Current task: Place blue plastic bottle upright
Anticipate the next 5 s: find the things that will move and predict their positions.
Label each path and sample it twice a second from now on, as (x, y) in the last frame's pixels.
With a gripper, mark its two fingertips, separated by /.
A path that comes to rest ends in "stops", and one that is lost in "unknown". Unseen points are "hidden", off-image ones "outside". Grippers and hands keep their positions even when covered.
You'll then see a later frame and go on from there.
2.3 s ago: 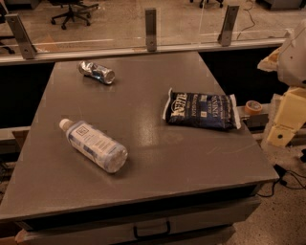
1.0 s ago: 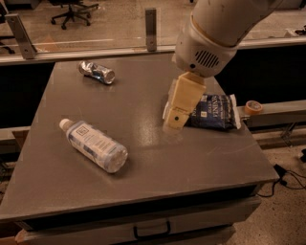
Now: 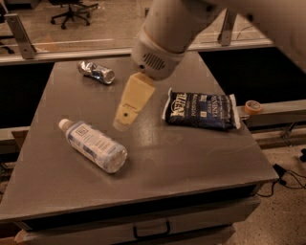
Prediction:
clear plastic bottle with blue label: (95, 146) (95, 146) (95, 146) (95, 146) (97, 141) (101, 142) (108, 122) (111, 84) (112, 81) (114, 71) (117, 53)
robot gripper with yellow fingers: (120, 128)/(136, 60) (73, 135)/(110, 67) (52, 144)/(104, 83) (60, 151)/(109, 111) (74, 149)/(108, 122) (79, 146)/(104, 126) (86, 121)/(108, 105) (89, 86)/(112, 70) (88, 83)/(111, 68) (88, 72)/(110, 58) (93, 54)/(112, 38)

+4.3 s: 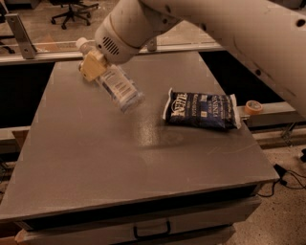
clear plastic bottle with blue label: (112, 77) (116, 59) (116, 53) (115, 66) (116, 71) (114, 70) (101, 65) (98, 65) (98, 69) (98, 74) (99, 81)
robot gripper with yellow fingers: (87, 78)/(110, 64) (92, 60)/(111, 45) (92, 55)/(111, 38) (92, 66)/(107, 45) (95, 69)/(110, 48) (95, 65)/(110, 46) (82, 61)/(99, 40) (78, 61)/(96, 39) (79, 67)/(96, 43) (80, 73)/(96, 49) (82, 80)/(98, 55)

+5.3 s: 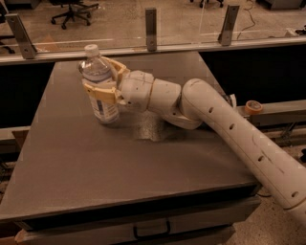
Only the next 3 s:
clear plastic bottle with blue label: (100, 85) (102, 90) (101, 95) stops
robot gripper with yellow fingers: (84, 85)/(99, 59) (84, 95)/(100, 63) (81, 110)/(98, 68) (91, 120)/(122, 56) (103, 111)/(137, 47) (142, 83)/(188, 16) (147, 78)/(195, 4)

